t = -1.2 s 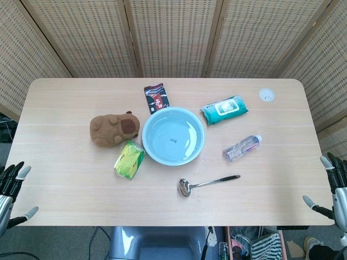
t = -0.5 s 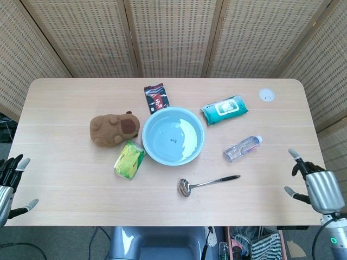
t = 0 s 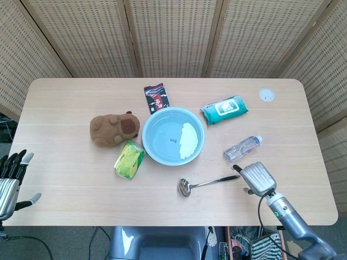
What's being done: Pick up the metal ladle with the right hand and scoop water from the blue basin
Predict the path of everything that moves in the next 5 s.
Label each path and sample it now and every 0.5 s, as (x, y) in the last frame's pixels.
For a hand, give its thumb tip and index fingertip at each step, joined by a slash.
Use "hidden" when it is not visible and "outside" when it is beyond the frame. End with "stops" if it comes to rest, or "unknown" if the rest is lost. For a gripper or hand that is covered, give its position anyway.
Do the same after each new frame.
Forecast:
metal ladle: (204, 184) (204, 184) (204, 184) (204, 184) (205, 185) (206, 187) (203, 178) (196, 150) (194, 127) (192, 124) (193, 130)
left robot hand: (40, 194)/(33, 154) (41, 192)/(32, 151) (42, 192)/(34, 151) (43, 192)/(36, 152) (43, 193)/(36, 152) (43, 193)/(37, 153) (44, 193)/(37, 153) (44, 192)/(38, 151) stops
right robot hand: (245, 190)/(234, 167) (227, 187)/(218, 173) (225, 186)/(217, 175) (224, 185)/(218, 176) (226, 184)/(219, 177) (228, 185)/(223, 179) (227, 177)/(224, 171) (220, 151)/(217, 144) (212, 128)/(209, 122) (209, 120)/(207, 114) (210, 121)/(209, 116)

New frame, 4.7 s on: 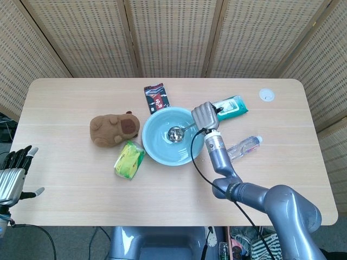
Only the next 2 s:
metal ladle: (191, 126) (193, 132) (196, 137) (198, 133) (200, 131)
right robot hand: (209, 119)/(207, 113) (211, 124)/(209, 119) (214, 131)/(211, 125) (218, 133)/(215, 126) (221, 133)/(217, 127)

